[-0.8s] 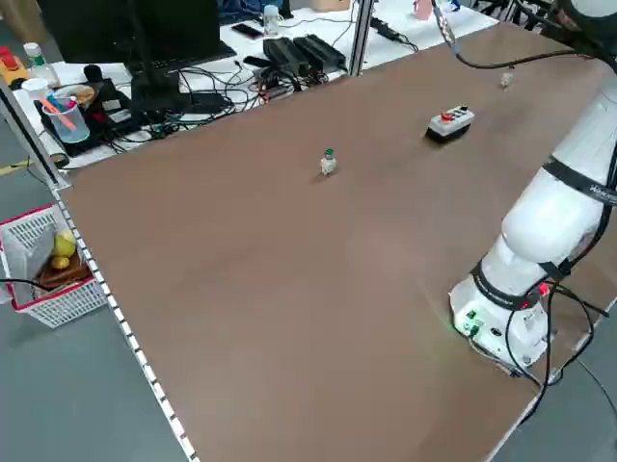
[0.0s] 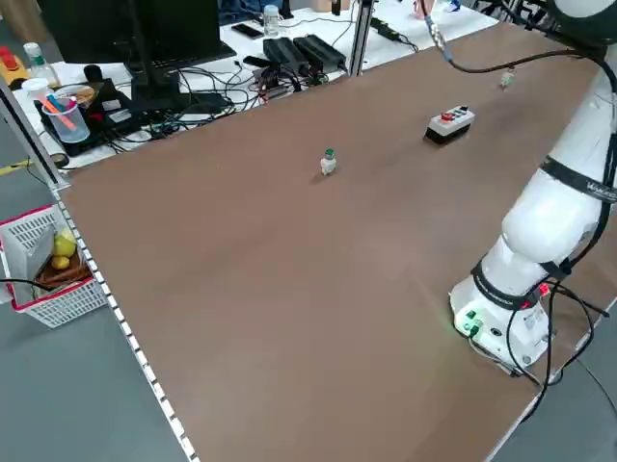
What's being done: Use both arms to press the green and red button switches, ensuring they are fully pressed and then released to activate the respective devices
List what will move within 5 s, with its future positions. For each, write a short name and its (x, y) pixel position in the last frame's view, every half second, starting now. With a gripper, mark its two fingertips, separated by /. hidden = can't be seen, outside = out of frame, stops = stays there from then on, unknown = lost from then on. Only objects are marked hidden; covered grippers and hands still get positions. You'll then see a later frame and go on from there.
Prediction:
black robot gripper: outside outside outside (336, 122)/(340, 122) (332, 135)/(336, 135) (328, 148)/(332, 148) (328, 151)/(332, 151) stops

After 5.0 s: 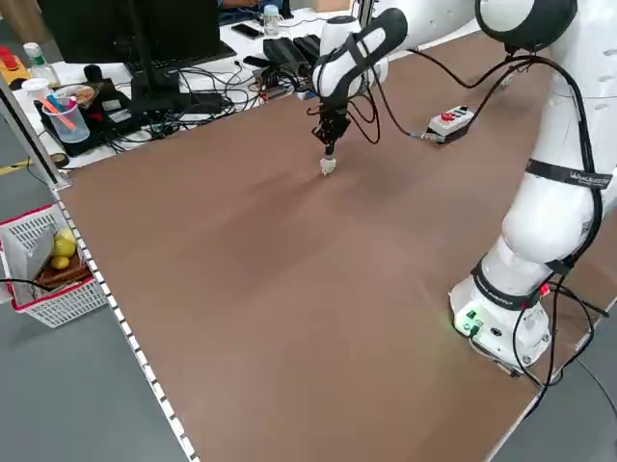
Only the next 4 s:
black robot gripper: (328, 155)/(332, 155) (328, 149)/(332, 149) (331, 125)/(335, 125) (335, 89)/(339, 89) outside outside outside outside outside

